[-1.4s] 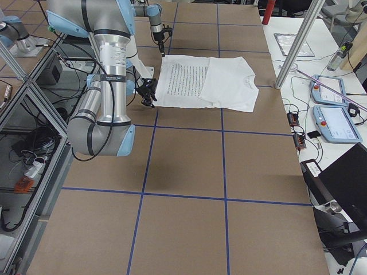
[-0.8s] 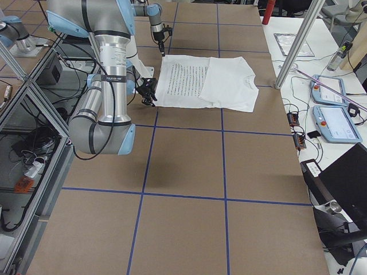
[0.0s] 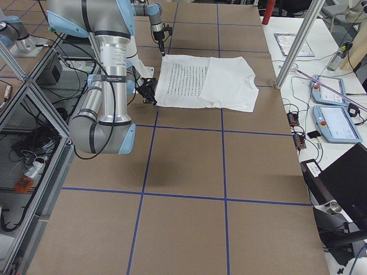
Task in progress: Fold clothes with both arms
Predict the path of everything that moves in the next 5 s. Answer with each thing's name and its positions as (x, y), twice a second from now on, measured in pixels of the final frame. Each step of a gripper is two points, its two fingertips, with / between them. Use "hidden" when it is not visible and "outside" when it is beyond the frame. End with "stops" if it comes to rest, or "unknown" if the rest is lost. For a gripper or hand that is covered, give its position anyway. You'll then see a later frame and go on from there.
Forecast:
white printed t-shirt: (206, 82) (203, 80) (200, 77) (200, 76) (205, 78) (209, 79) (211, 80) (212, 81) stops
robot's left gripper: (164, 57)/(164, 57) (164, 55)/(164, 55) (160, 37)/(160, 37) (166, 27)/(166, 27) (188, 25)/(188, 25) (201, 29)/(201, 29) (215, 38)/(215, 38) (222, 48)/(222, 48) (223, 52)/(223, 52) (222, 52)/(223, 53) (217, 46)/(216, 50)
robot's right gripper: (157, 103)/(156, 105) (160, 100)/(160, 101) (157, 81)/(156, 81) (162, 69)/(162, 69) (189, 67)/(189, 67) (208, 72)/(208, 73) (220, 77)/(220, 77) (230, 88)/(230, 88) (232, 94)/(232, 94) (234, 95)/(234, 96) (233, 90)/(233, 97)

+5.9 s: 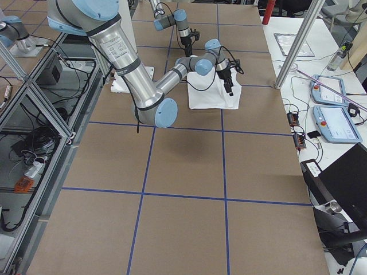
white printed t-shirt: (214, 82) (214, 82) (213, 81) (212, 78) (215, 72) (222, 69) (229, 70) stops
robot's left gripper: (192, 56)/(190, 61) (190, 60)/(189, 62) (190, 59)/(189, 59) (200, 50)/(199, 50) (221, 40)/(221, 40) (242, 43)/(242, 43) (254, 44)/(253, 46) (248, 38)/(246, 44) (247, 36)/(244, 43) stops
robot's right gripper: (232, 87)/(232, 96) (232, 87)/(232, 95) (232, 87)/(232, 95) (232, 87)/(231, 96) (229, 85)/(229, 94) (226, 83)/(226, 92) (225, 80)/(225, 89) (231, 77)/(228, 87) (231, 82)/(228, 89) (230, 84)/(228, 90) (229, 85)/(229, 86)

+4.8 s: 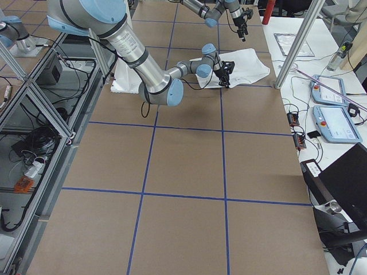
white printed t-shirt: (230, 70) (226, 75) (223, 81) (220, 84) (217, 86) stops
robot's right gripper: (229, 85)/(228, 88) (228, 84)/(228, 84) (213, 88)/(213, 89) (204, 93)/(203, 94) (209, 78)/(207, 86) (216, 72)/(214, 80) (219, 76)/(217, 82) (218, 82)/(218, 84) (218, 82)/(217, 84) (220, 84)/(220, 84) (221, 94)/(221, 94)

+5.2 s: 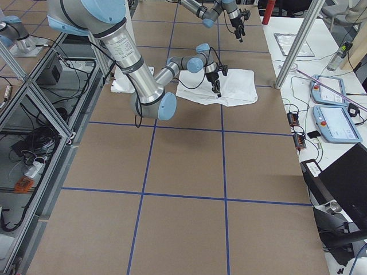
robot's right gripper: (220, 97)/(220, 97) (219, 100)/(218, 101) (215, 84)/(214, 90) (203, 80)/(200, 86) (191, 85)/(188, 90) (186, 91)/(184, 94) (183, 99)/(181, 101) (187, 93)/(186, 96) (209, 83)/(209, 89) (234, 86)/(233, 94) (240, 95)/(239, 103)

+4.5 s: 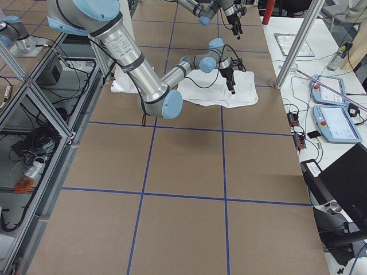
robot's left gripper: (241, 35)/(239, 40) (241, 34)/(238, 39) (240, 35)/(238, 40) (239, 36)/(237, 41) (233, 38)/(231, 42) (207, 49)/(206, 52) (191, 61)/(190, 65) (186, 67)/(185, 70) stops
robot's right gripper: (234, 86)/(234, 94) (240, 95)/(239, 103) (241, 103)/(241, 111) (246, 105)/(248, 113) (237, 92)/(238, 102) (213, 88)/(212, 101) (207, 88)/(205, 100) stops

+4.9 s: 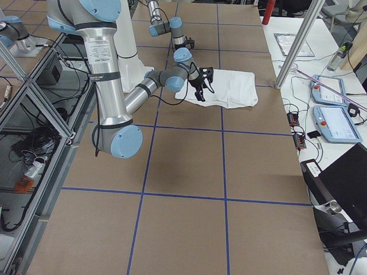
robot's right gripper: (205, 89)/(204, 101) (198, 86)/(194, 98) (186, 83)/(179, 92) (182, 84)/(174, 91) (184, 85)/(177, 91) (185, 87)/(178, 92) (185, 84)/(178, 90) (181, 88)/(181, 89) (184, 86)/(177, 91) stops

